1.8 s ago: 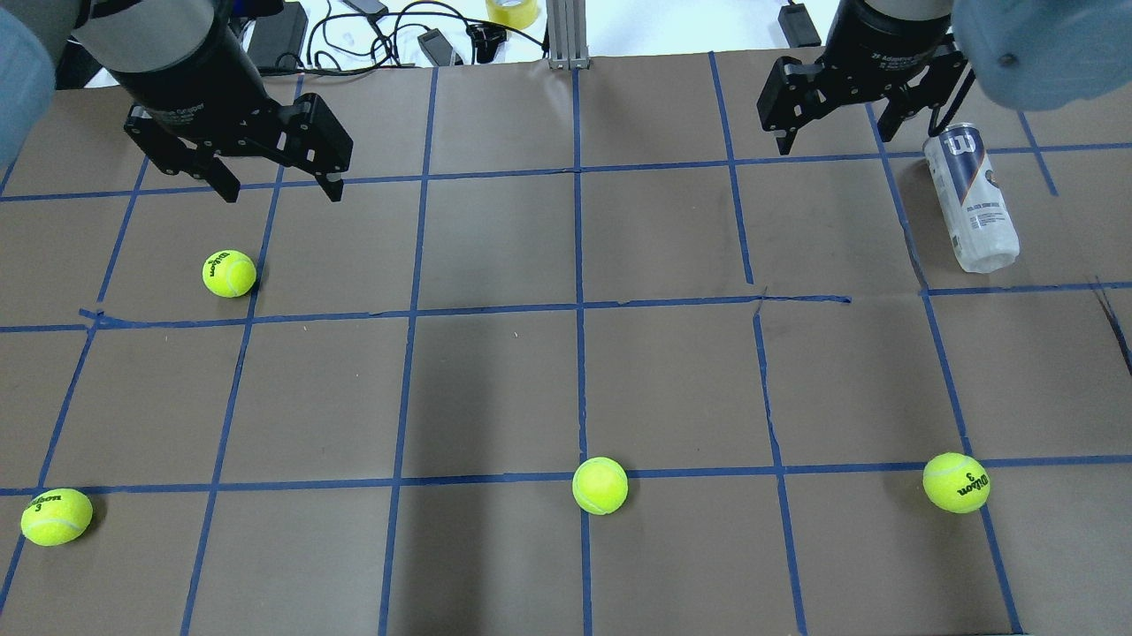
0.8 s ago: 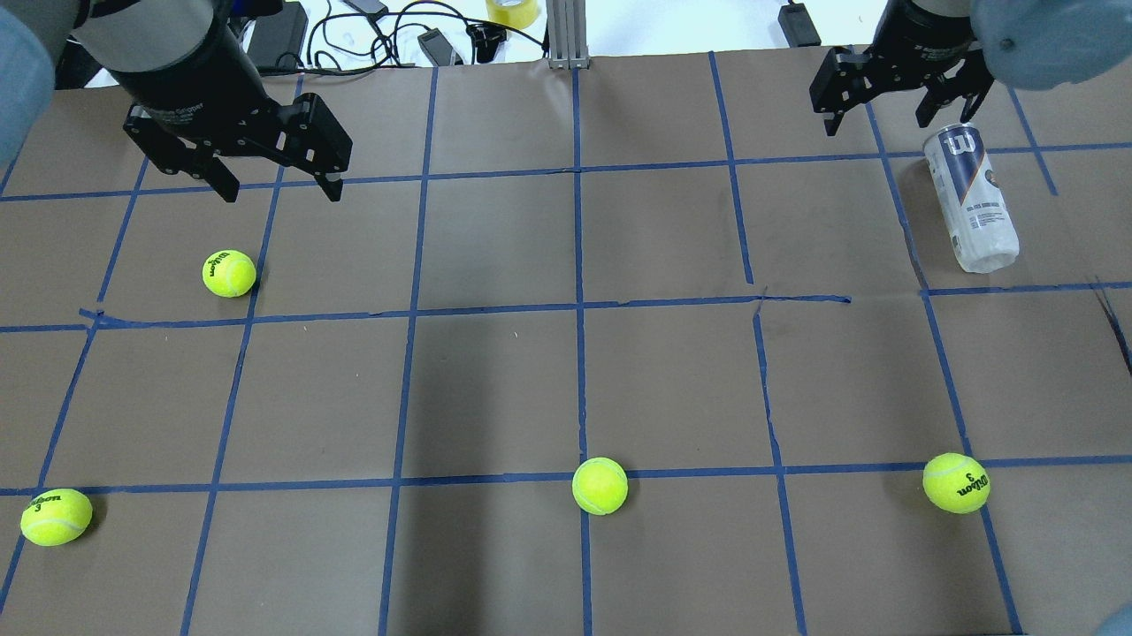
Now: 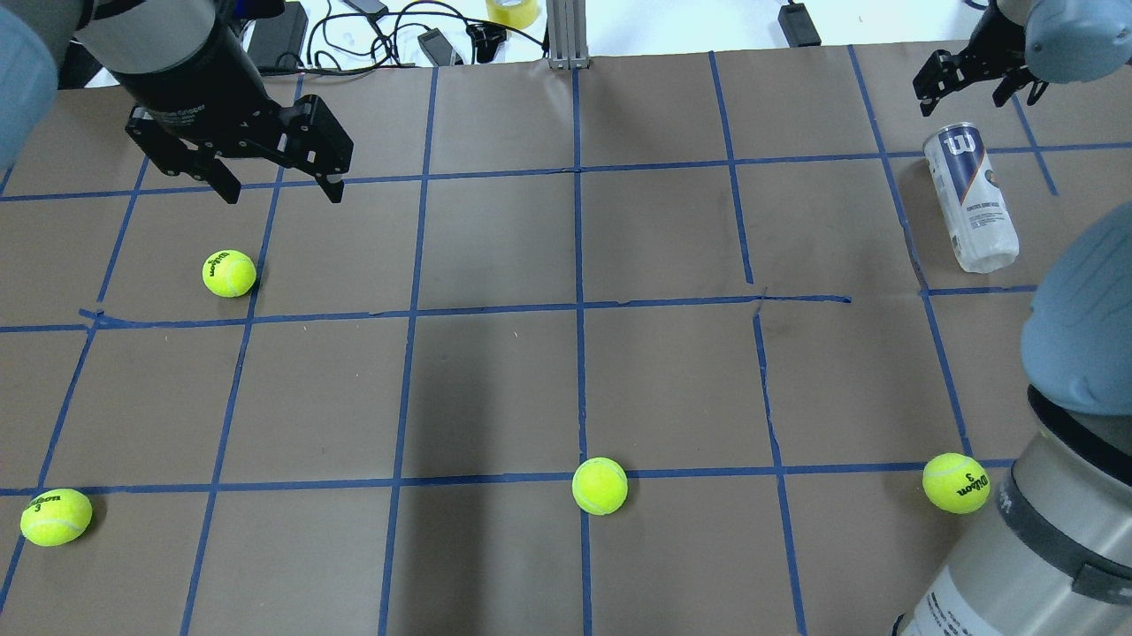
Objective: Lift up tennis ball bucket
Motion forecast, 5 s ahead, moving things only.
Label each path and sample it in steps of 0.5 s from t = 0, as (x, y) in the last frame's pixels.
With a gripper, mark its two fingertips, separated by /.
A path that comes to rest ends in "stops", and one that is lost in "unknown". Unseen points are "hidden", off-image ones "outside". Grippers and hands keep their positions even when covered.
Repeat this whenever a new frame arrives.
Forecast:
clear tennis ball can with white and blue label: (973, 198) (973, 198) (973, 198) (973, 198) (961, 180) (948, 161) (879, 151) (803, 152) (731, 172) (677, 195) (622, 237)
robot's right gripper: (928, 109)/(996, 100) (928, 146)/(987, 141) (922, 153)/(979, 147) (922, 157)/(977, 151) (930, 149)/(975, 144) (910, 118)/(956, 109) (810, 110)/(850, 88) (726, 126)/(756, 92) (644, 174)/(663, 133) (587, 229)/(591, 183) (558, 268)/(554, 222)

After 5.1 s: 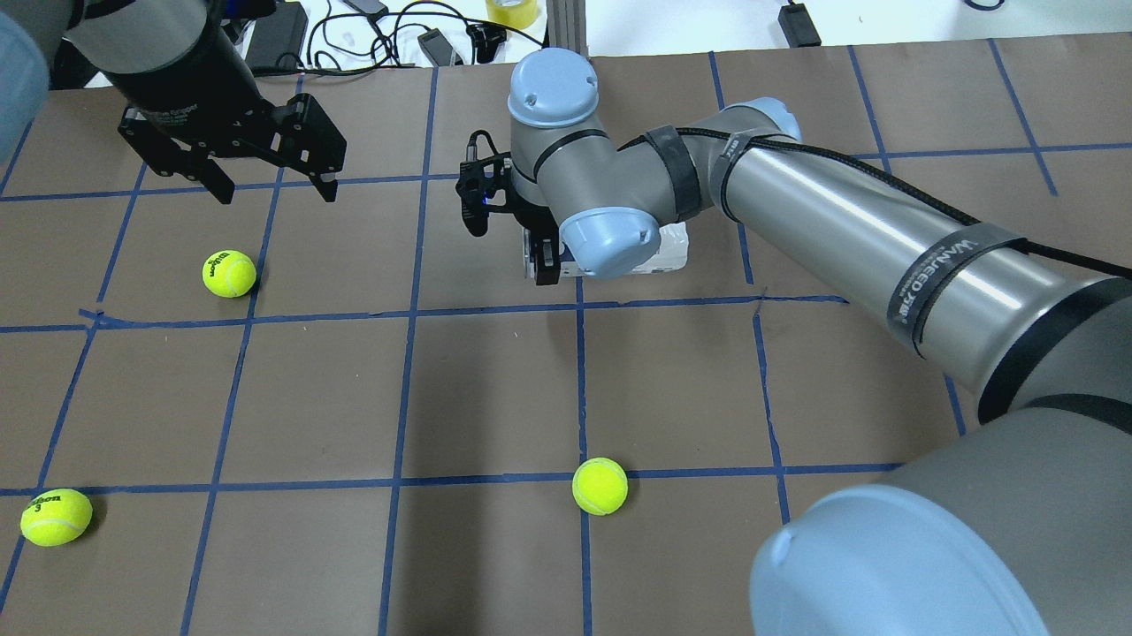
clear tennis ball can with white and blue label: (607, 249) (591, 261) (576, 273) (560, 283) (546, 291) (540, 295) (540, 295) (540, 295) (541, 294) (549, 291) (556, 287)
robot's left gripper: (235, 197)/(330, 194) (235, 197)/(330, 194) (235, 197)/(330, 194) (235, 197)/(330, 194) (235, 197)/(330, 194) (237, 198)/(330, 194) (277, 227)/(361, 218) (350, 259)/(418, 249) (418, 286)/(474, 270) (455, 290)/(502, 267) (486, 289)/(524, 263)
robot's right gripper: (546, 275)/(542, 230) (531, 289)/(527, 245) (515, 296)/(513, 253) (484, 306)/(489, 252) (497, 295)/(502, 241) (552, 208)/(565, 151) (640, 142)/(663, 86) (695, 156)/(731, 102) (761, 137)/(814, 95) (771, 136)/(842, 109) (805, 142)/(895, 129)

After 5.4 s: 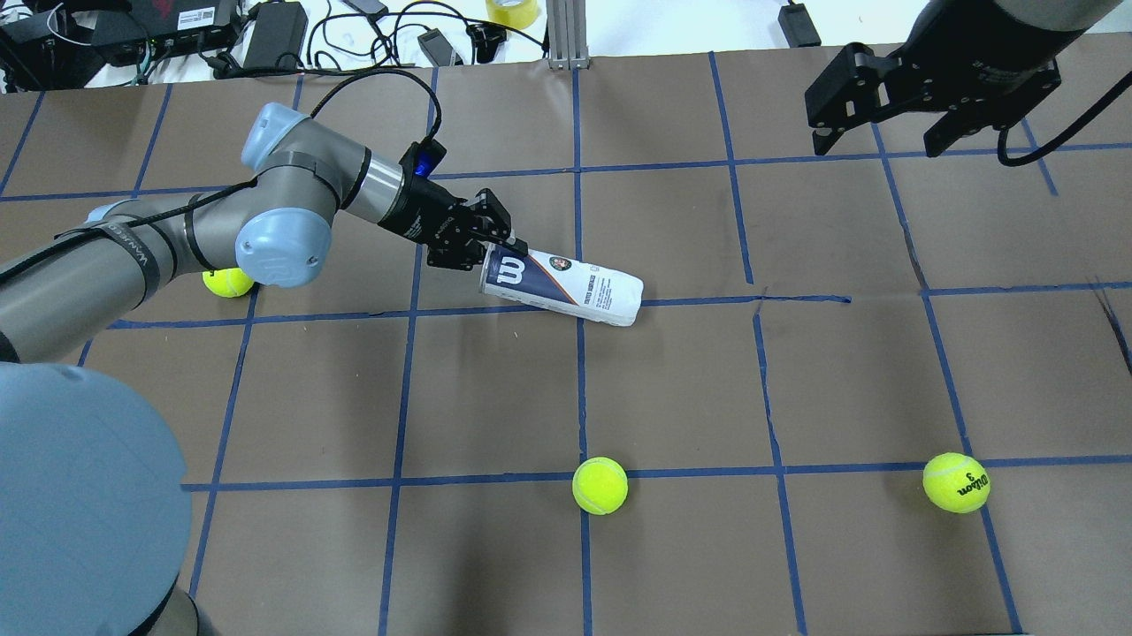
clear tennis ball can with white and blue label: (562, 284) (564, 277) (557, 240) (518, 208) (488, 187) (487, 183) (488, 188) (489, 192) (490, 194) (482, 191) (472, 186)
robot's left gripper: (510, 264)/(526, 249) (524, 236)/(527, 232) (522, 205)/(524, 203) (498, 156)/(501, 155) (485, 142)/(489, 142) (498, 147)/(501, 148) (494, 155)/(514, 156) (489, 149)/(529, 151) (490, 148)/(523, 152) (476, 144)/(508, 149) (455, 136)/(488, 141)
robot's right gripper: (820, 144)/(921, 146) (823, 156)/(931, 167) (800, 170)/(908, 177) (788, 177)/(892, 175) stops

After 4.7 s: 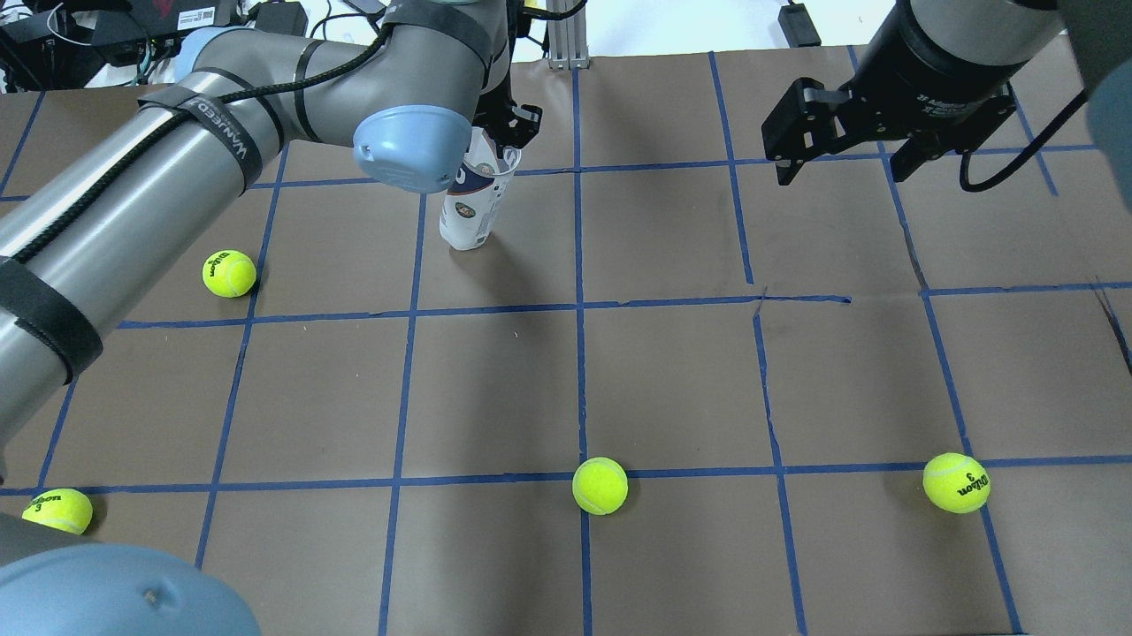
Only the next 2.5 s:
clear tennis ball can with white and blue label: (478, 189) (468, 184) (434, 187) stops
robot's left gripper: (467, 143)/(498, 148) (440, 123)/(476, 128) (423, 104)/(470, 110) (414, 95)/(467, 101) (393, 121)/(471, 126) (369, 177)/(455, 167)

